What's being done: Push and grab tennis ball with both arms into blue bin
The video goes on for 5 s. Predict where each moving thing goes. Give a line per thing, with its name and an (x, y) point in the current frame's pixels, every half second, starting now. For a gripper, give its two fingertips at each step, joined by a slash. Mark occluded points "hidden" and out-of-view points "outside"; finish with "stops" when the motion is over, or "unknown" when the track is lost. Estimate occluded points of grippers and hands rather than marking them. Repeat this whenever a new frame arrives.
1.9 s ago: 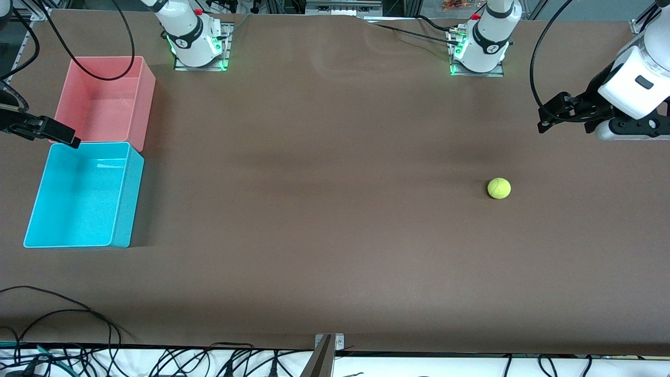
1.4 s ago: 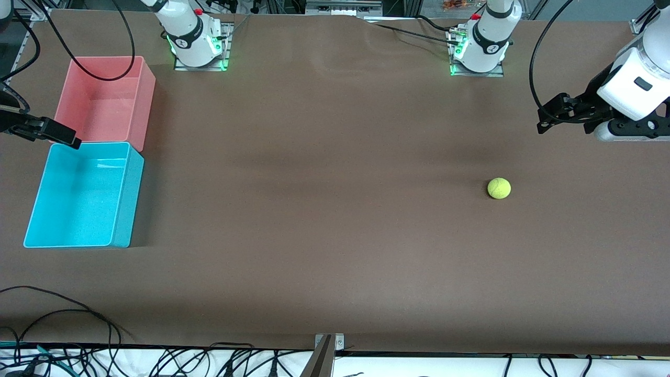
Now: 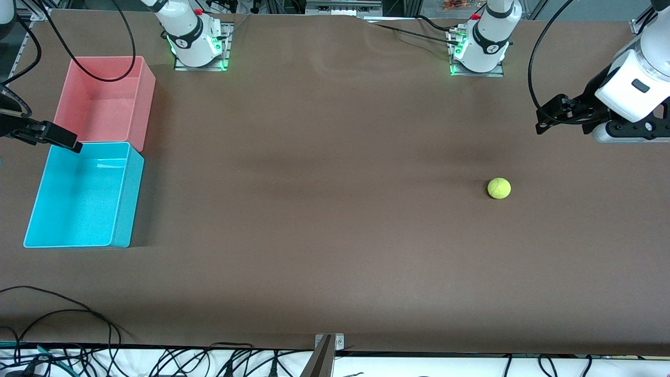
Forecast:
robot's left gripper: (540, 128)/(582, 128) (541, 129)/(583, 128) (541, 129)/(583, 128) (542, 129)/(584, 129) (541, 127)/(583, 127) (540, 125)/(582, 124) (554, 136)/(595, 136) (552, 135)/(592, 136) (550, 145)/(587, 144) (544, 158)/(578, 159) (538, 160)/(570, 167)

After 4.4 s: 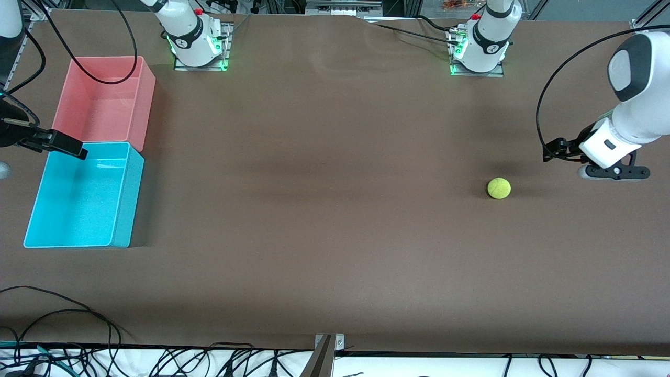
yellow tennis ball: (499, 188) (499, 188) (499, 188) (499, 188) (499, 188) (499, 188) (499, 188) (499, 188) (493, 188) (449, 193) (372, 206)
robot's left gripper: (546, 157)/(580, 158) (538, 159)/(570, 165) (536, 160)/(555, 172) (539, 166)/(543, 172) (536, 174)/(536, 174) (530, 180)/(530, 180) (521, 181)/(521, 181) (519, 188)/(519, 188) (515, 190)/(515, 191) (462, 193)/(462, 193) (460, 193)/(460, 193)

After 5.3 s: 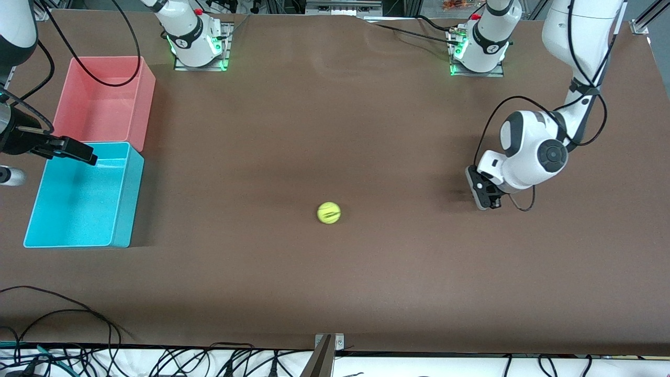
yellow tennis ball: (329, 213) (265, 231) (203, 250) (153, 271) (116, 291) (93, 299) (96, 285) stops
robot's left gripper: (475, 192)/(477, 195) (492, 182)/(503, 204) (513, 165)/(531, 191) (528, 160)/(549, 187) (570, 150)/(600, 174) (593, 137)/(627, 162) (601, 130)/(639, 155) (602, 127)/(641, 152) (594, 116)/(636, 139) (576, 102)/(620, 119) (568, 93)/(613, 103)
robot's right gripper: (54, 155)/(93, 161) (67, 162)/(106, 162) (82, 165)/(120, 159) (92, 183)/(127, 166) (100, 208)/(132, 188) (83, 225)/(117, 207) (81, 229)/(115, 211) (83, 234)/(115, 218) (76, 228)/(110, 215) (63, 226)/(98, 215) (66, 239)/(100, 228)

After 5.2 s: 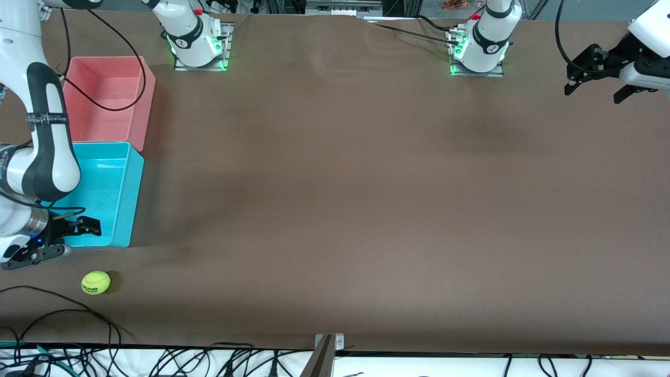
robot's left gripper: (568, 92)/(612, 99) (557, 92)/(601, 95) (551, 107)/(594, 110) stops
robot's right gripper: (64, 243)/(98, 233) (60, 254)/(94, 246) (63, 264)/(97, 256) (72, 278)/(106, 271) (73, 286)/(107, 278) (76, 289)/(110, 282) (79, 287)/(112, 279) (79, 287)/(108, 280) (82, 288)/(110, 281) stops

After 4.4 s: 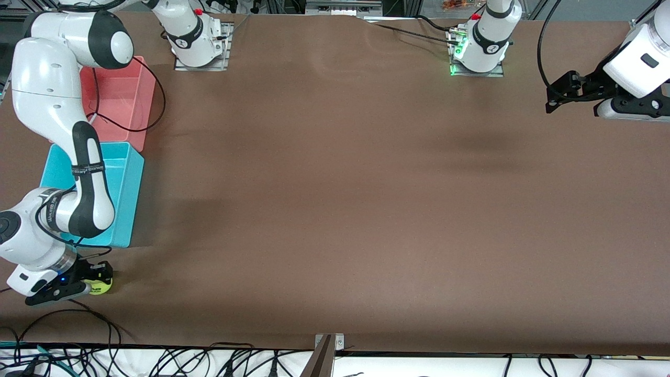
yellow tennis ball: (98, 283) (98, 283) (98, 283) (98, 283) (98, 283) (97, 282) (95, 282) (85, 281) (70, 276) (56, 262) (55, 240)
robot's right gripper: (85, 288)/(108, 282) (85, 288)/(107, 282) (85, 288)/(107, 282) (85, 288)/(107, 282) (85, 288)/(107, 282) (85, 288)/(107, 282) (84, 287)/(106, 281) (71, 286)/(95, 280) (54, 281)/(80, 274) (41, 268)/(67, 261) (39, 246)/(65, 239)

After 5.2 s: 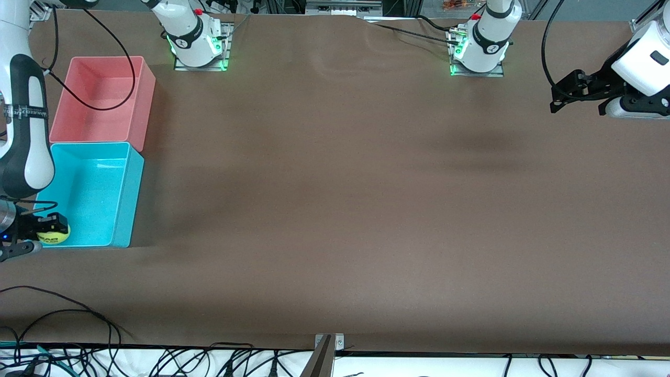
yellow tennis ball: (54, 231) (71, 212) (78, 197) (81, 184) (85, 175) stops
robot's right gripper: (40, 237)/(65, 231) (61, 217)/(83, 212) (62, 197)/(82, 192) (62, 185)/(81, 180) (74, 180)/(92, 175) (76, 176)/(94, 172) (77, 176)/(94, 172) (73, 177)/(99, 170) (66, 177)/(94, 171) (57, 187)/(86, 179) (44, 192)/(78, 183)

